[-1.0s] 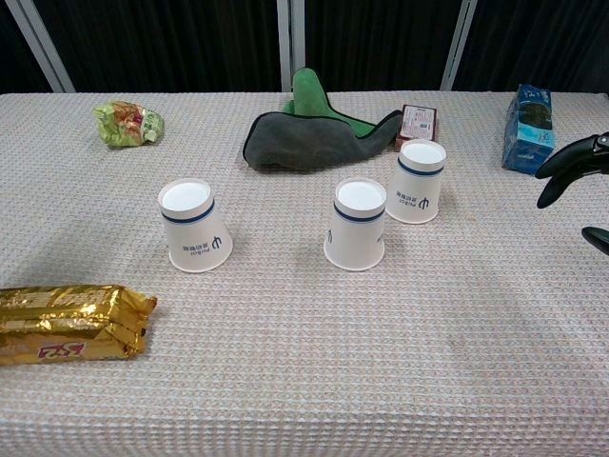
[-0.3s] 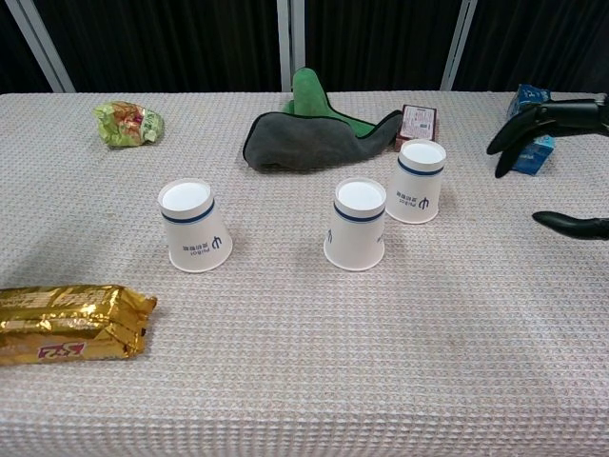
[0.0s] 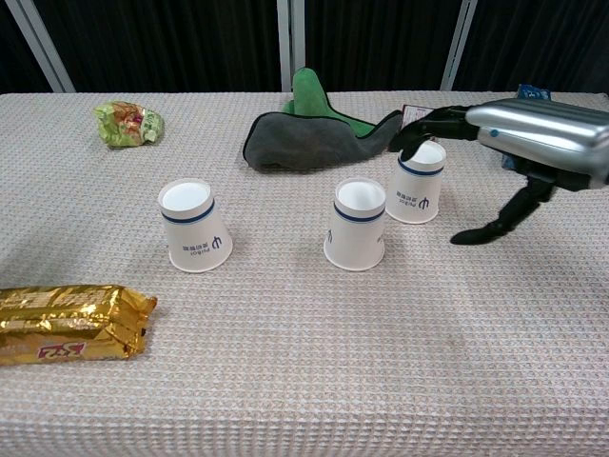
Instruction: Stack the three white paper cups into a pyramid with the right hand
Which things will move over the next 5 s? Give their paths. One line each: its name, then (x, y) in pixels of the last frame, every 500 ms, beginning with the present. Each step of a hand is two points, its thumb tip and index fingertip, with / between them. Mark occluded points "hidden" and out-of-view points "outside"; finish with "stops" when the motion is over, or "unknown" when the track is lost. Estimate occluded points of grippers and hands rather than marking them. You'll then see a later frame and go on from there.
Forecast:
white paper cup: (356, 225) (356, 225) (338, 213) (292, 219) (264, 225) (257, 228) (258, 229) (255, 224) stops
right robot hand: (452, 240)/(390, 149) (374, 228)/(320, 164) (353, 215)/(315, 176) (303, 222)/(263, 184) (274, 227)/(234, 189) (266, 231)/(228, 193) (266, 232)/(228, 195) (265, 228)/(215, 183) (303, 203)/(242, 136) (442, 154)/(398, 94) (440, 176)/(403, 136)

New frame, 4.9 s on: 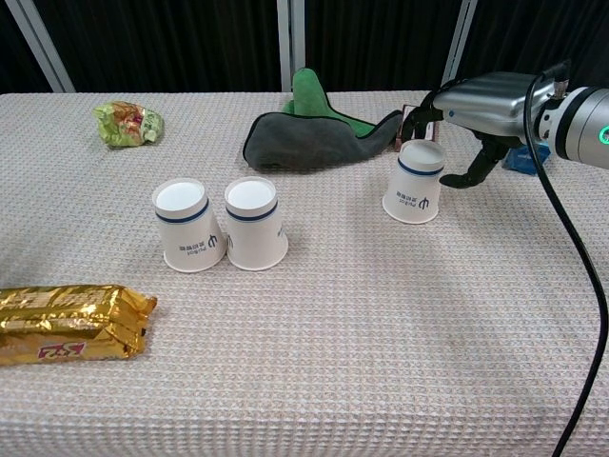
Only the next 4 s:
white paper cup: (416, 182) (409, 166) (277, 143) (215, 144) (205, 156) (206, 157) (202, 159) stops
right robot hand: (442, 180)/(404, 139) (433, 159)/(399, 125) (303, 131)/(256, 91) (239, 131)/(188, 91) (225, 143)/(175, 105) (226, 143)/(176, 106) (221, 145)/(171, 109) (218, 142)/(164, 107) (219, 141)/(161, 102)

